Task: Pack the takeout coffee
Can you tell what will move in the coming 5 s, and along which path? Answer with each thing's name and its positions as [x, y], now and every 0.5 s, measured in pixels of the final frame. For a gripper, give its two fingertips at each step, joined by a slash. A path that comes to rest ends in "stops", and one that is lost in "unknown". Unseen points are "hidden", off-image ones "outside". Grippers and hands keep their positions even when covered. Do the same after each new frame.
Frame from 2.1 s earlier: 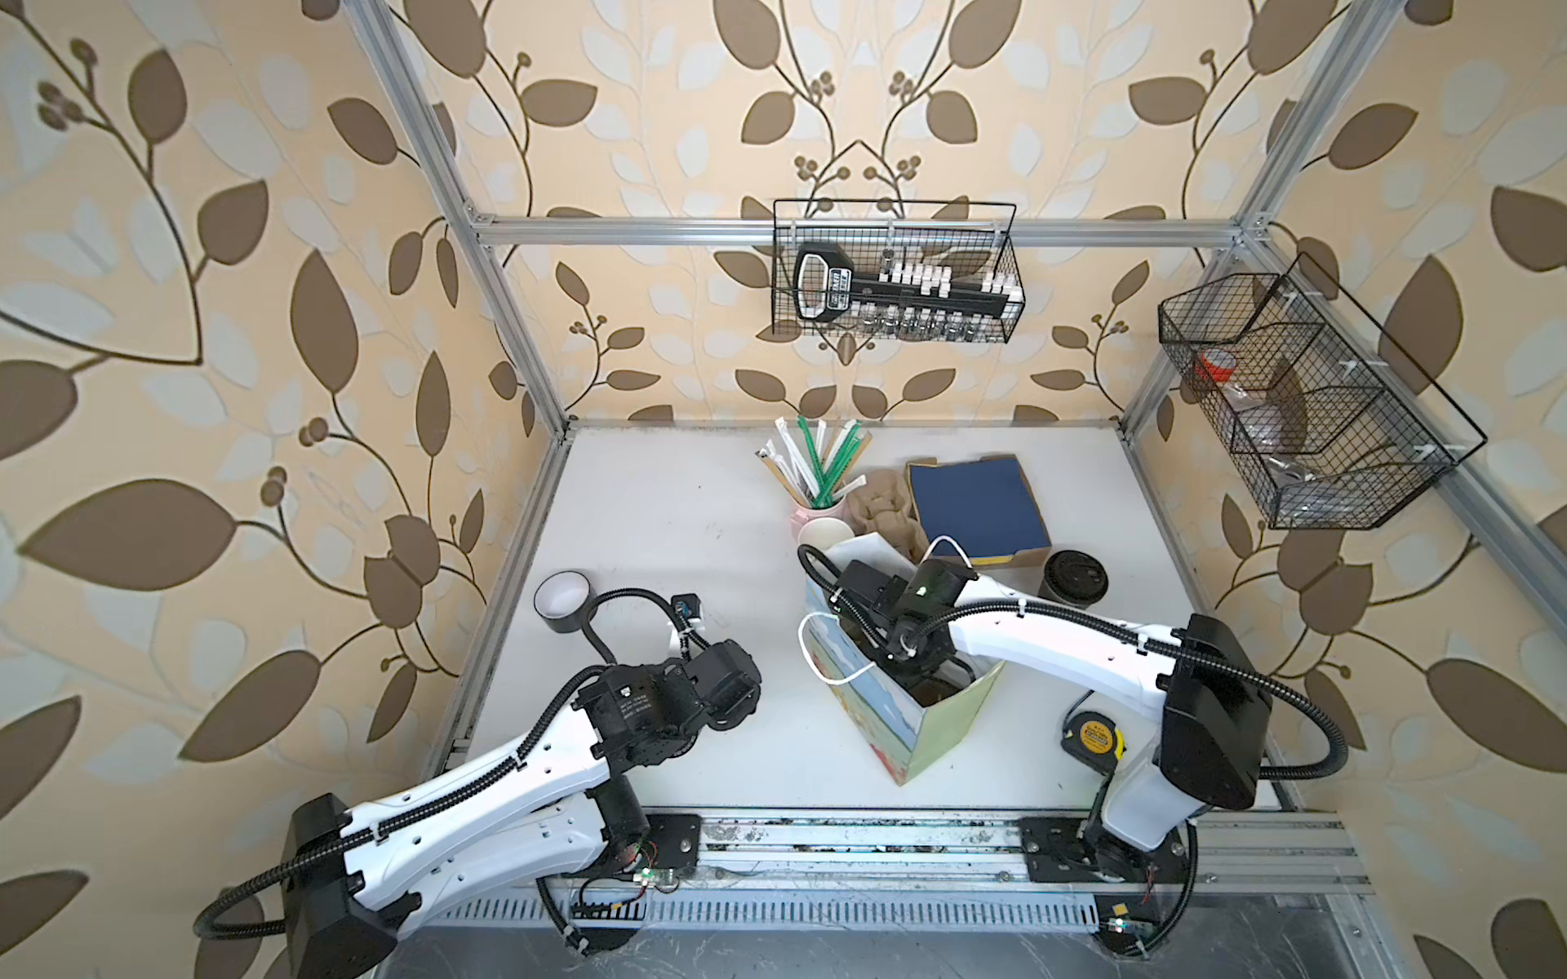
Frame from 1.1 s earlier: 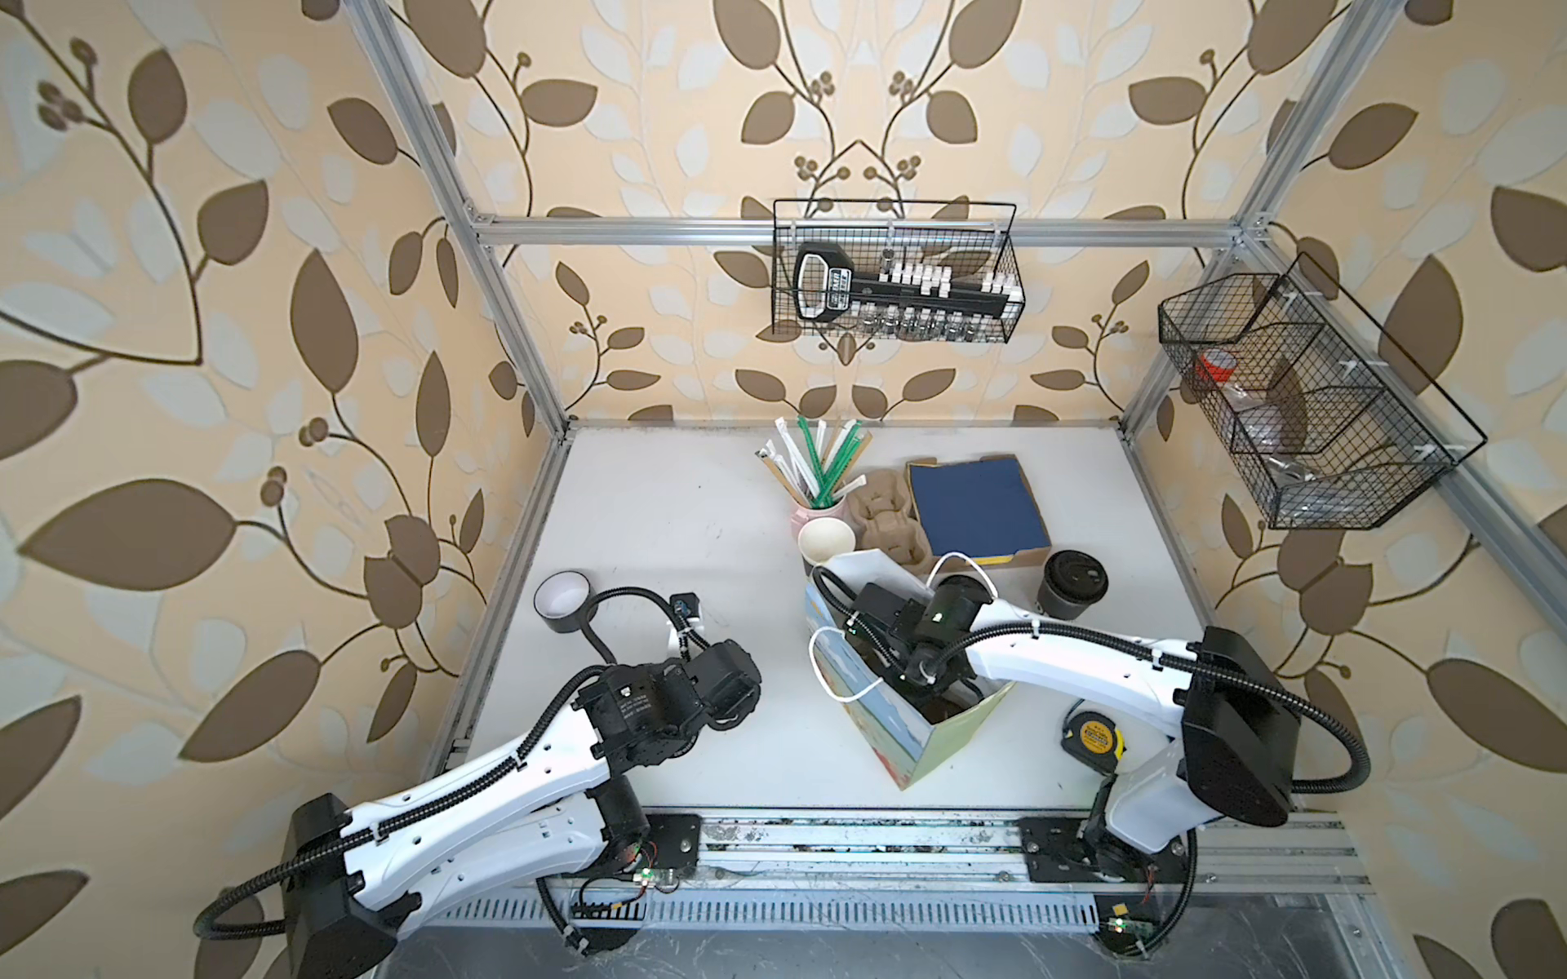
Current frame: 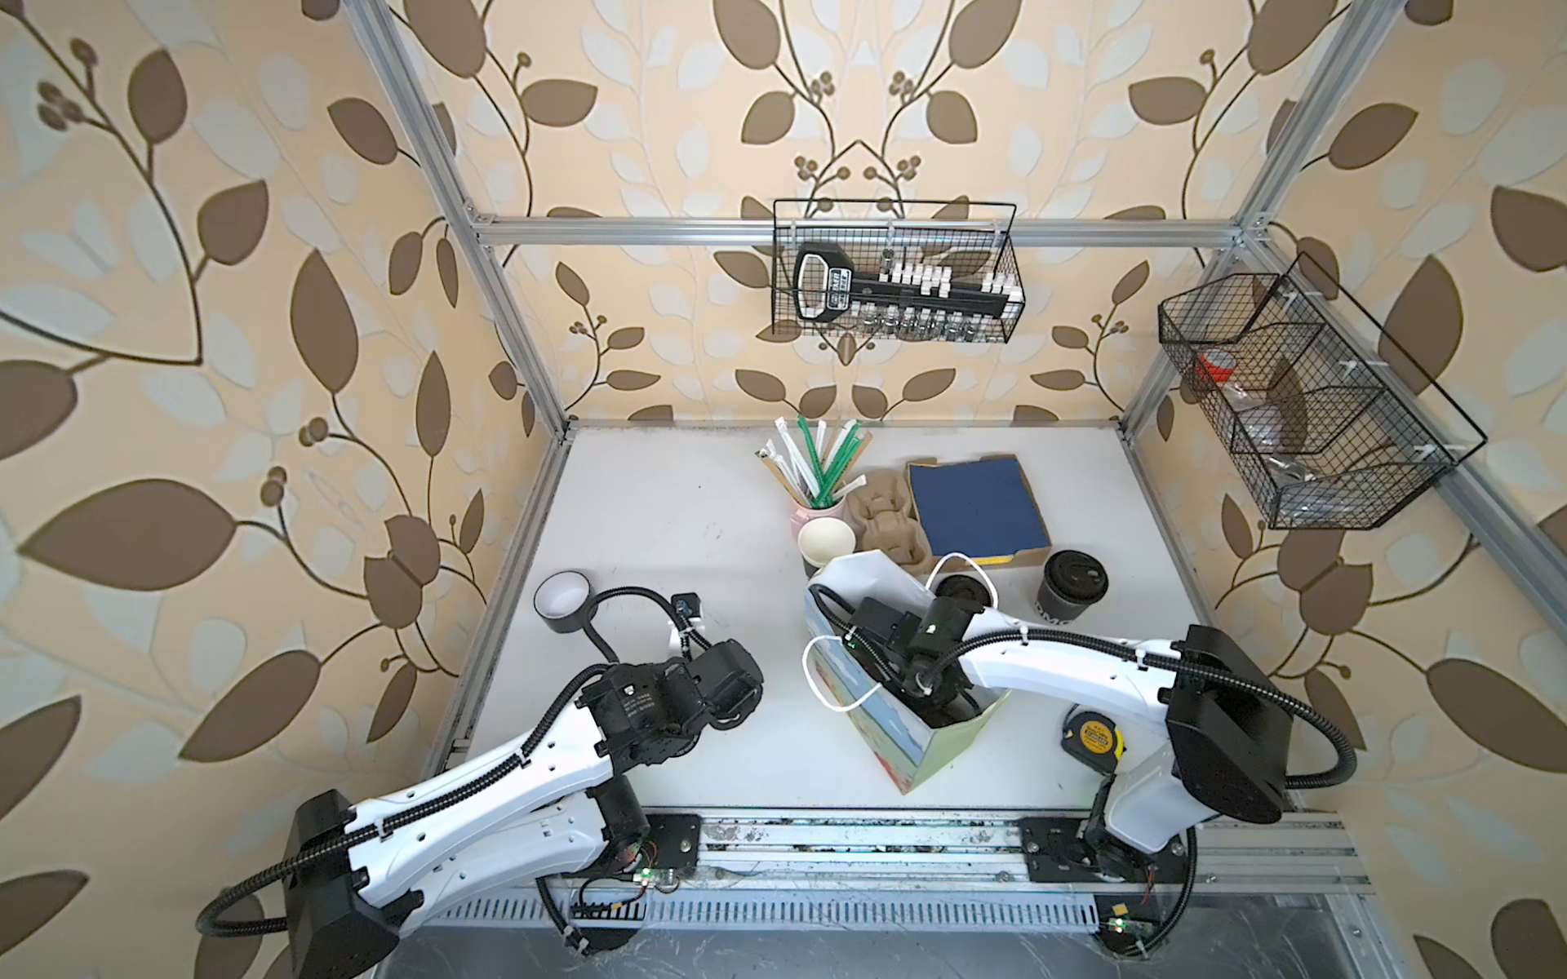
green paper bag with white handles: [908, 673] [911, 676] [902, 671] [901, 668] [965, 651] [992, 636] stops
brown pulp cup carrier: [908, 688] [906, 690] [897, 686] [892, 683] [955, 658] [982, 651] stops
robot's left gripper: [671, 675]/[740, 668] [671, 675]/[740, 669] [671, 675]/[740, 668] [672, 675]/[741, 668] [690, 669]/[758, 661] [708, 660]/[775, 652] [759, 653]/[823, 644] [808, 637]/[866, 620] [854, 624]/[908, 600] [867, 625]/[920, 601] [877, 624]/[927, 603]
robot's right gripper: [887, 720]/[917, 700] [874, 698]/[913, 674] [857, 660]/[899, 636] [857, 623]/[909, 594] [939, 531]/[998, 515] [976, 545]/[1033, 539] [1082, 506]/[1160, 519] [1091, 528]/[1162, 556] [1098, 520]/[1164, 554] [1088, 545]/[1148, 583] [1079, 549]/[1138, 589]

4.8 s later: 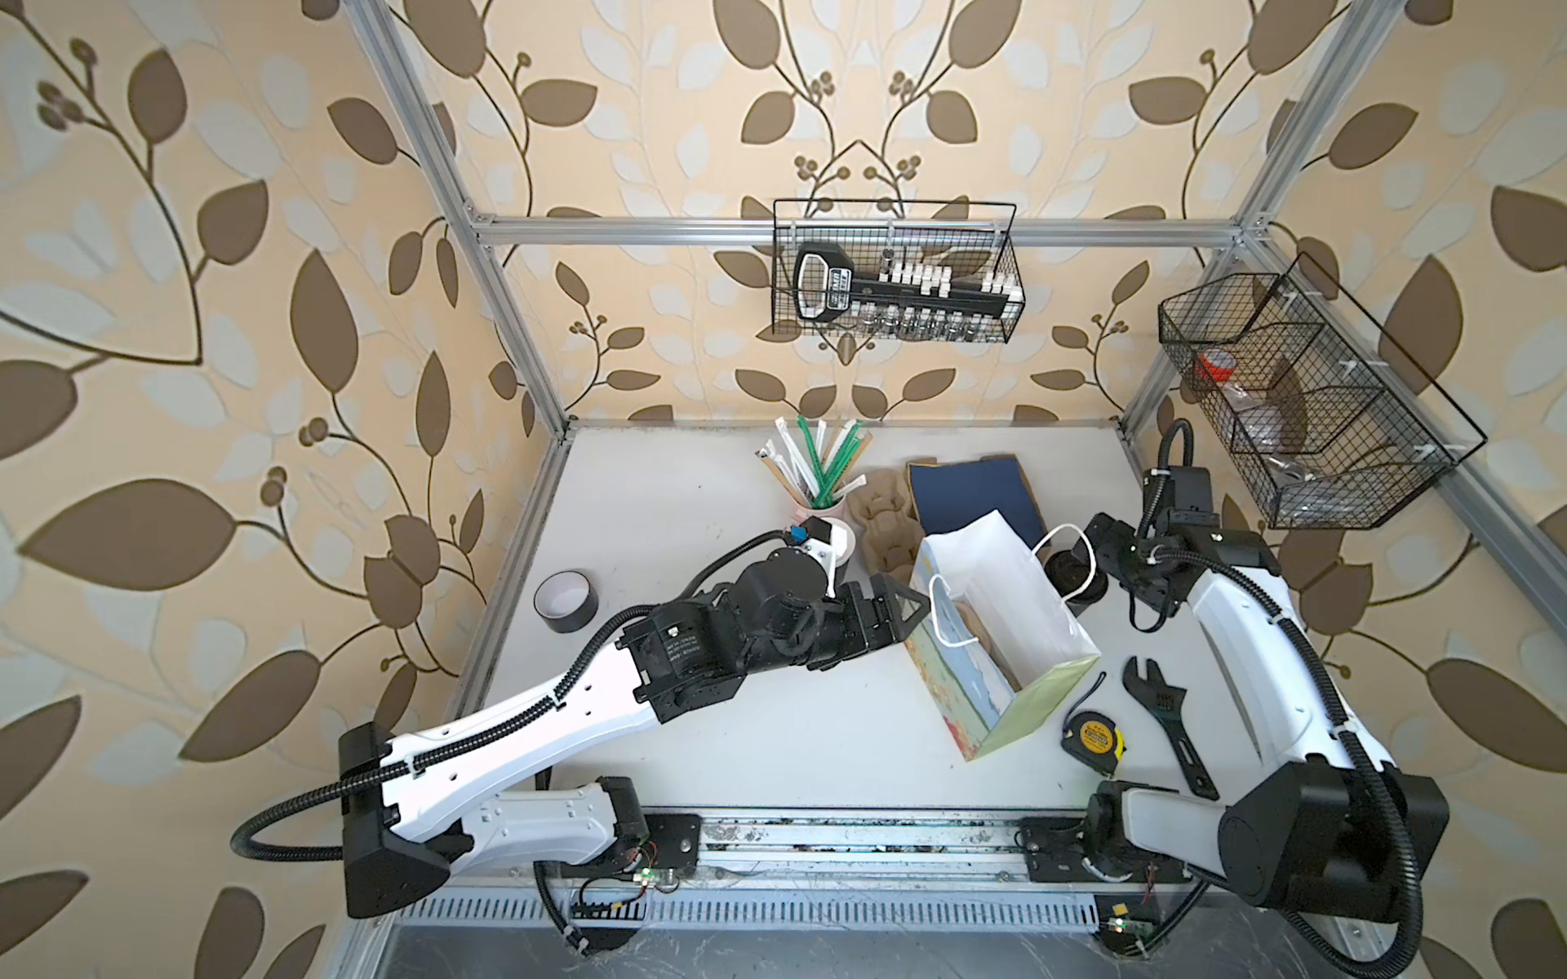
green paper bag with white handles: [992, 636] [992, 636] [995, 636] [1000, 636] [1001, 636] [993, 631] [958, 617] [918, 613] stops
brown pulp cup carrier: [982, 651] [982, 651] [984, 651] [987, 651] [987, 651] [977, 647] [941, 635] [905, 627] stops
robot's left gripper: [875, 626]/[928, 604] [842, 617]/[890, 594] [883, 625]/[930, 605] [870, 607]/[914, 584] [912, 609]/[939, 597] [929, 588]/[931, 588] [884, 549]/[885, 548] [853, 548]/[856, 547] [794, 555]/[858, 536] [691, 606]/[760, 594] [668, 626]/[741, 625]

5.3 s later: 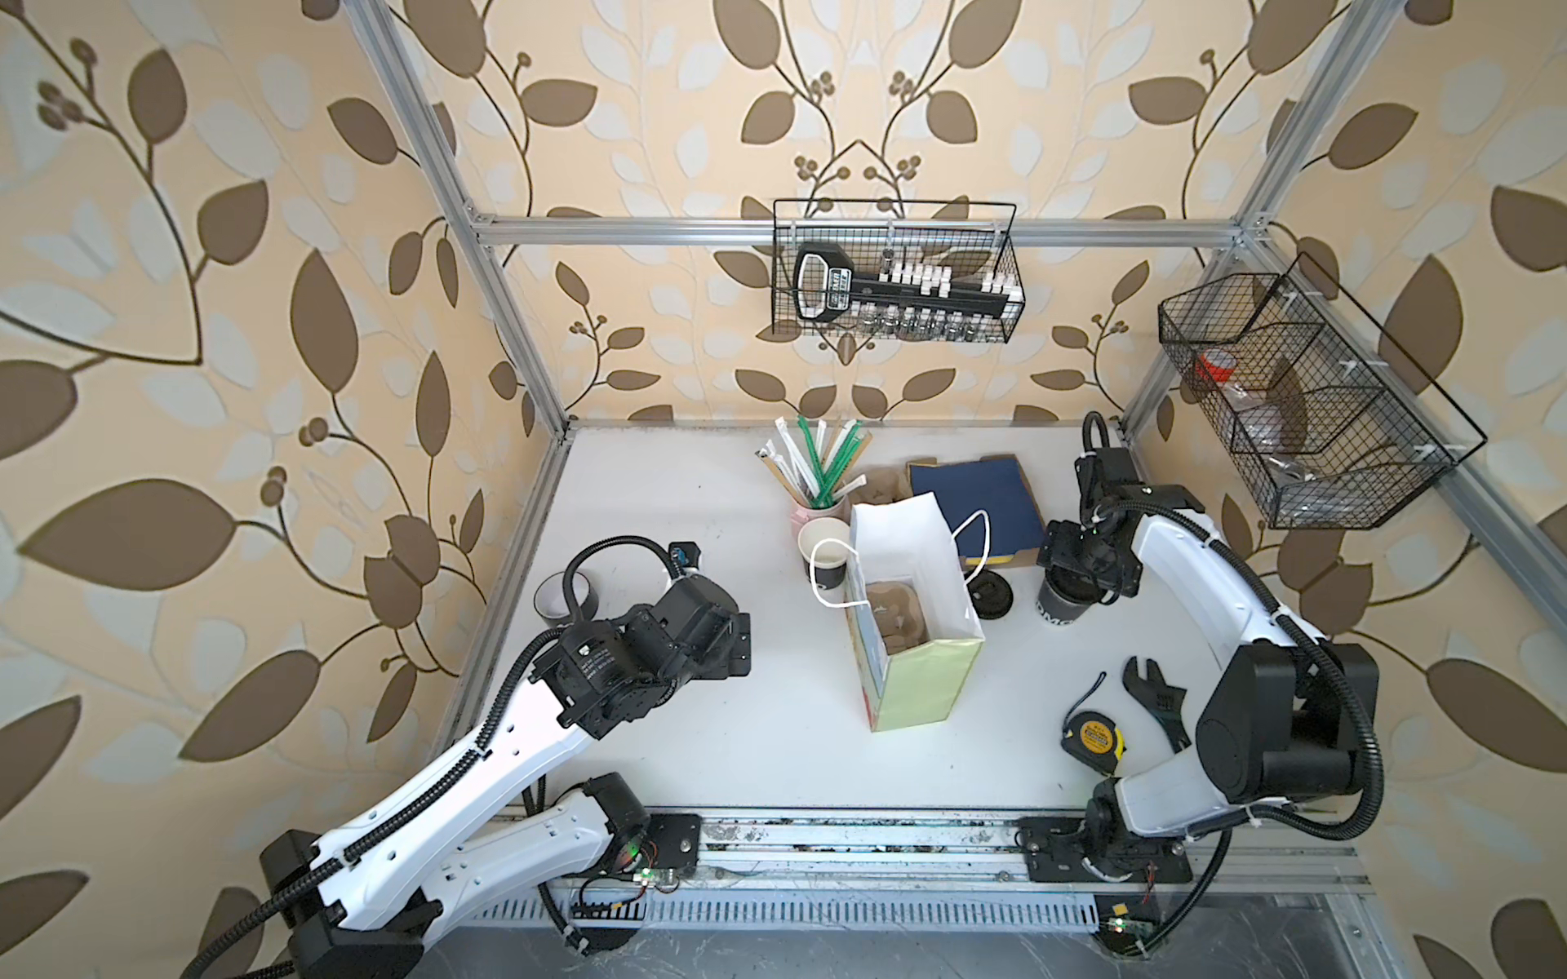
black lidded coffee cup: [1070, 585] [1070, 585] [1070, 585] [1070, 585] [1070, 585] [1067, 587] [1062, 593] [1054, 612] [1043, 636] [1033, 661] [1036, 661]
robot's right gripper: [1048, 562]/[1106, 582] [1061, 546]/[1129, 574] [1059, 566]/[1119, 590] [1050, 571]/[1108, 593] [1052, 568]/[1105, 587] [1051, 568]/[1100, 588] [1048, 571]/[1096, 591] [1032, 599]/[1082, 614] [1015, 642]/[1067, 652] stops

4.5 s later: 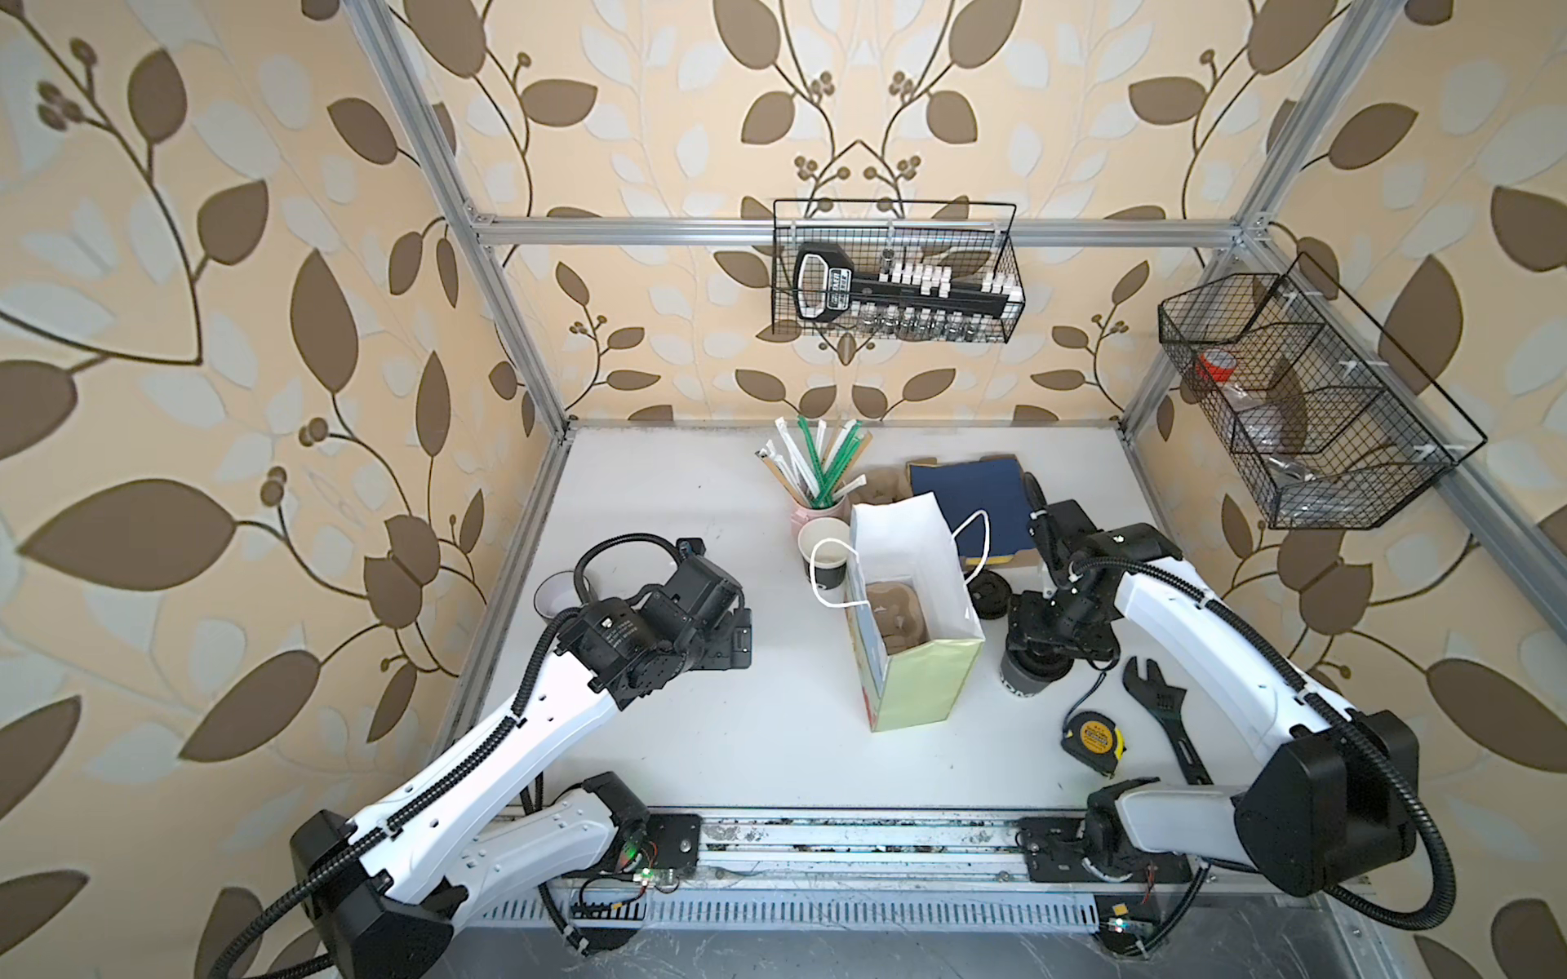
black lidded coffee cup: [1033, 661] [1036, 661] [1042, 647] [1052, 614] [1062, 581] [1064, 545] [1035, 525] [974, 536] [932, 564] [928, 601] [918, 616]
robot's right gripper: [1011, 645]/[1069, 654] [1016, 639]/[1070, 648] [1019, 641]/[1067, 649] [1023, 649]/[1069, 655] [1040, 591]/[1089, 599] [1082, 529]/[1130, 539] [1045, 531]/[1088, 533] [979, 538]/[1028, 535] [921, 565]/[971, 558] [914, 596]/[960, 588] [901, 607]/[945, 597]

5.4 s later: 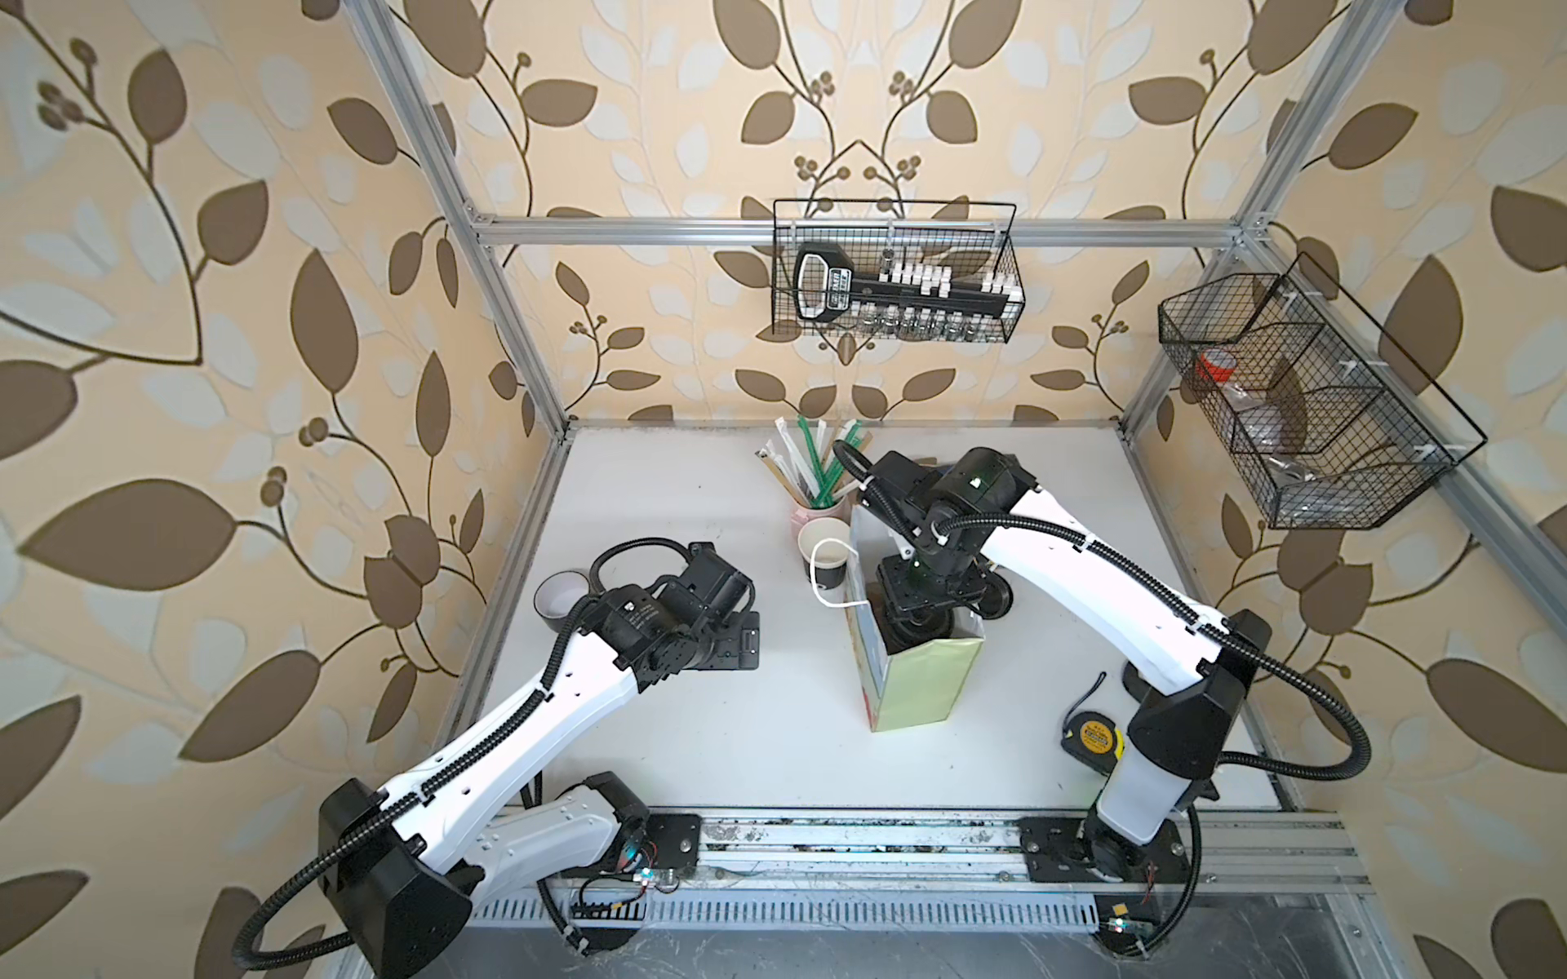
robot's right gripper: [894, 616]/[938, 605] [889, 624]/[934, 614] [887, 636]/[932, 629] [890, 644]/[935, 640] [893, 651]/[938, 647] [897, 659]/[943, 654] [898, 672]/[943, 667] stops

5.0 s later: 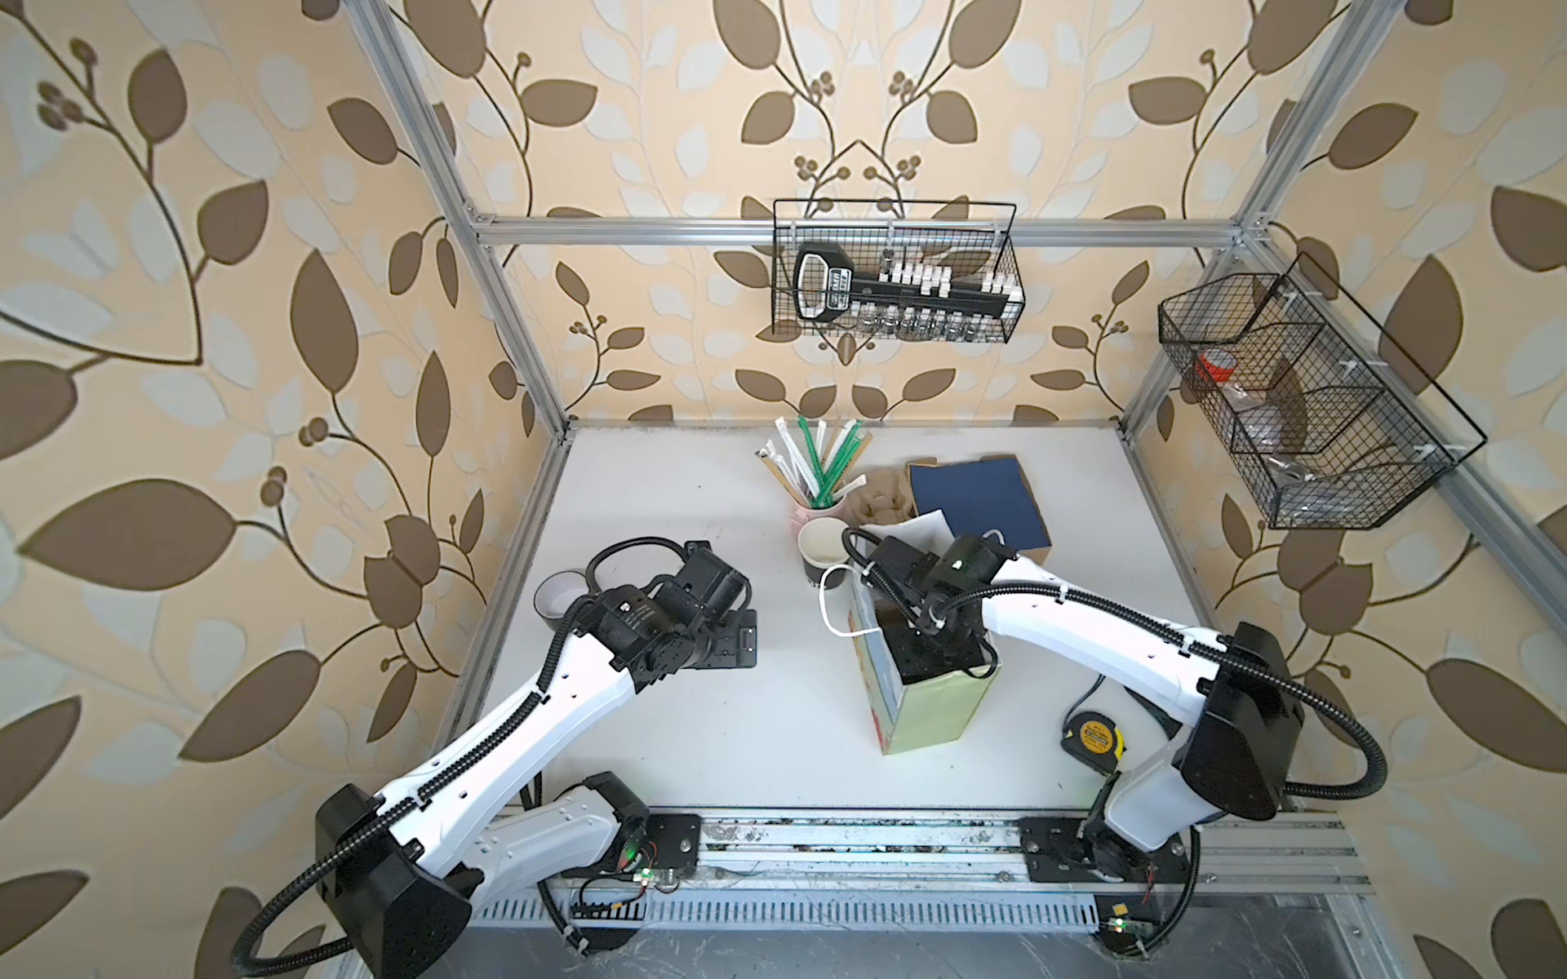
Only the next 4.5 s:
robot's right gripper: [900, 682]/[944, 677] [900, 682]/[943, 677] [898, 682]/[942, 675] [894, 679]/[950, 670] [884, 672]/[954, 660] [881, 655]/[953, 643] [883, 649]/[955, 631] [878, 642]/[949, 620] [870, 607]/[945, 590] [872, 536]/[932, 524]

